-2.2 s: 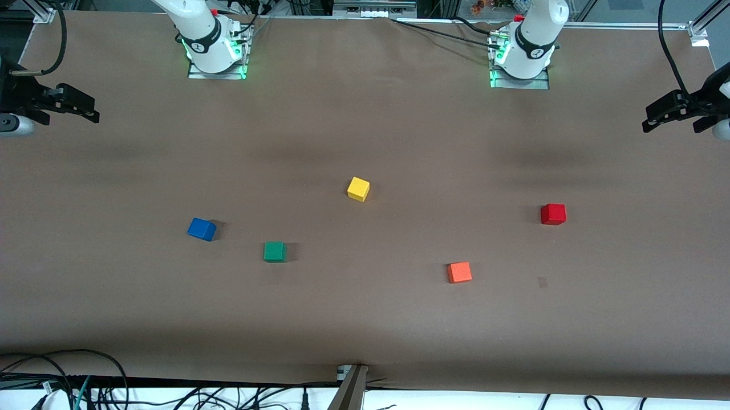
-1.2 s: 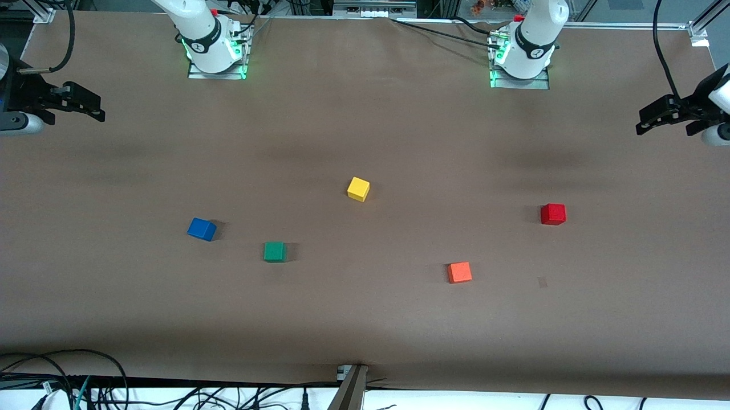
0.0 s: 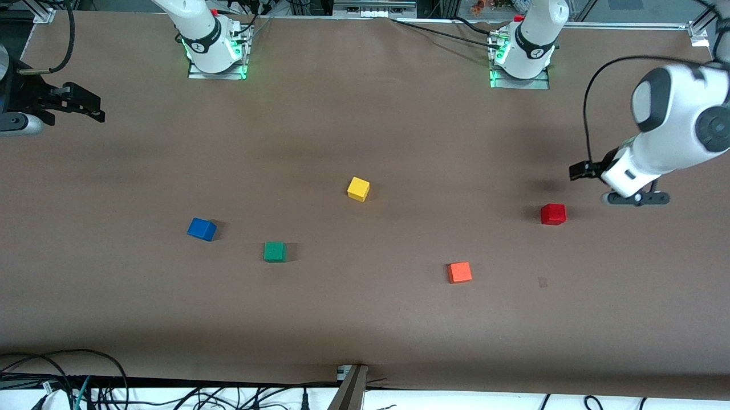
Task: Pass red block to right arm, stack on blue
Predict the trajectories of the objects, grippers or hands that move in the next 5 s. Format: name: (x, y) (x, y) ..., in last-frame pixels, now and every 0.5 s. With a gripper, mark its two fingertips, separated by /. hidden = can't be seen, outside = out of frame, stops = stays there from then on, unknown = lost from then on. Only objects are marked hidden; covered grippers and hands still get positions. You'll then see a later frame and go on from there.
red block: (553, 214) (553, 214) (553, 214) (553, 214) (559, 216) (567, 218) (522, 201) (473, 181) (441, 186) (394, 182) (370, 184)
robot's left gripper: (572, 177)/(607, 177) (550, 205)/(581, 204) (542, 213)/(572, 212) (541, 214)/(569, 214) (548, 218)/(565, 218) (559, 217)/(580, 219) (510, 196)/(531, 202) (463, 173)/(479, 186) (438, 172)/(447, 192) (393, 170)/(396, 193) (352, 165)/(355, 189)
robot's right gripper: (55, 120)/(101, 118) (55, 120)/(101, 118) (55, 120)/(101, 118) (55, 120)/(101, 118) (55, 120)/(101, 118) (55, 120)/(101, 118) (55, 120)/(101, 118) (111, 128)/(145, 121) (204, 146)/(222, 140) (278, 152)/(284, 155) (319, 153)/(319, 159)

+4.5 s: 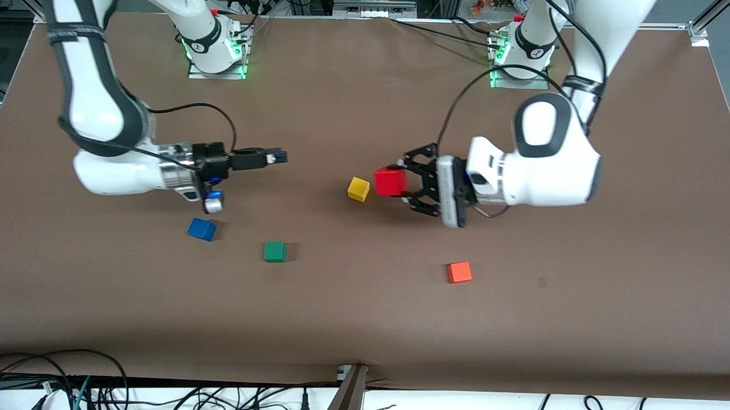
red block: (390, 181) (368, 184) (346, 186) (341, 189) (340, 193) (339, 194) (337, 196) (318, 199) (268, 203) (208, 214) (184, 226)
robot's left gripper: (387, 168)/(390, 192) (351, 166)/(354, 189) (341, 173)/(345, 196) (340, 177)/(343, 200) (338, 181)/(342, 204) (338, 182)/(341, 205) (344, 181)/(349, 216) (421, 187)/(424, 227) (575, 189)/(596, 223) (644, 158)/(689, 181) (650, 158)/(697, 178)
robot's right gripper: (283, 153)/(289, 157) (320, 152)/(320, 158) (334, 163)/(328, 169) (339, 171)/(331, 179) (341, 184)/(332, 192) (346, 189)/(341, 193) (345, 191)/(340, 195) (326, 196)/(329, 197) (268, 200)/(280, 198) (189, 214)/(208, 207) (171, 229)/(190, 220)

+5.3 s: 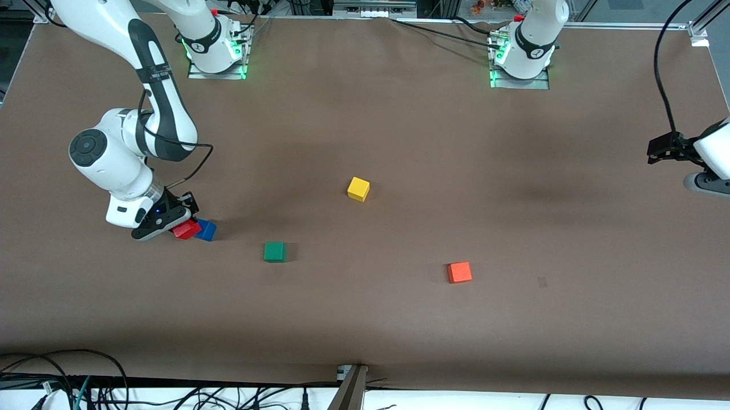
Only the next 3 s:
robot's left gripper: (651, 159)/(703, 169) (651, 134)/(703, 132) (637, 136)/(684, 133) (640, 135)/(687, 131) (640, 138)/(687, 133) (635, 145)/(682, 142) (632, 147)/(679, 144)
robot's right gripper: (173, 231)/(192, 221) (178, 232)/(197, 222) (174, 233)/(204, 217) (166, 211)/(196, 195) (107, 160)/(143, 149) (73, 122)/(116, 119) (48, 125)/(93, 128)

